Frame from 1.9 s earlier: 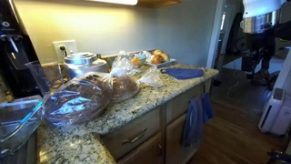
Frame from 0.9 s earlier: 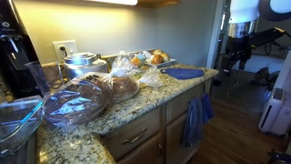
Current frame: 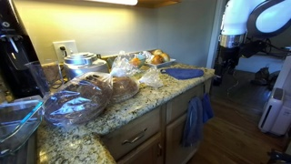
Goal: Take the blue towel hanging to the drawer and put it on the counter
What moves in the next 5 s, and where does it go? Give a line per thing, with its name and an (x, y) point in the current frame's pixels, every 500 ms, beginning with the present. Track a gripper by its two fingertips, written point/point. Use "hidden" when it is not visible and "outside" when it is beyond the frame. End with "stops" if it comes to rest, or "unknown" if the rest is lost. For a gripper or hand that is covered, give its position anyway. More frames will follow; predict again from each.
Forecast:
black robot gripper: (216, 80)/(221, 77) (217, 85)/(221, 82) (218, 90)/(216, 85) (219, 94)/(218, 89) (220, 98)/(221, 92) (221, 101)/(223, 96) (220, 103)/(222, 97) (219, 106)/(220, 97) (213, 104)/(214, 96) (211, 104)/(211, 96) (210, 105)/(210, 97)

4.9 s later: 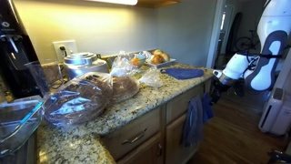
black robot gripper: (211, 105)/(211, 97) (210, 105)/(209, 97) (210, 103)/(209, 98) (208, 99)/(208, 97) (210, 99)/(209, 97) (212, 99)/(212, 97) (214, 97)/(213, 92) (216, 97)/(214, 90) (215, 100)/(213, 91) (213, 102)/(212, 92) (212, 103)/(211, 93)

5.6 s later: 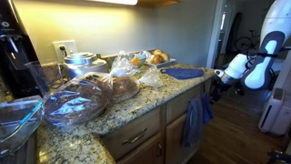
black robot gripper: (211, 104)/(210, 95) (210, 102)/(209, 94) (208, 100)/(207, 92) (209, 101)/(208, 92) (209, 103)/(208, 95) (208, 102)/(208, 98) (208, 100)/(207, 98) (210, 99)/(209, 97) (211, 98)/(210, 96) (214, 97)/(213, 95) (215, 93)/(214, 92)

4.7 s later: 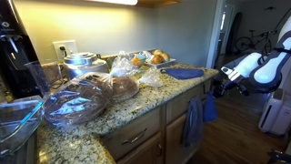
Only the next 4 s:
blue pot holder towel: (209, 108) (210, 104) (212, 103) (212, 97) (211, 90) (204, 76) (197, 63) (193, 66) (191, 70)
black robot gripper: (215, 96)/(214, 94) (216, 91)/(215, 89) (217, 89)/(216, 87) (216, 83)/(215, 81) (211, 77)/(210, 76) (204, 63)/(203, 62) (197, 50)/(195, 48) (194, 53)/(192, 50) (191, 57)/(189, 54)

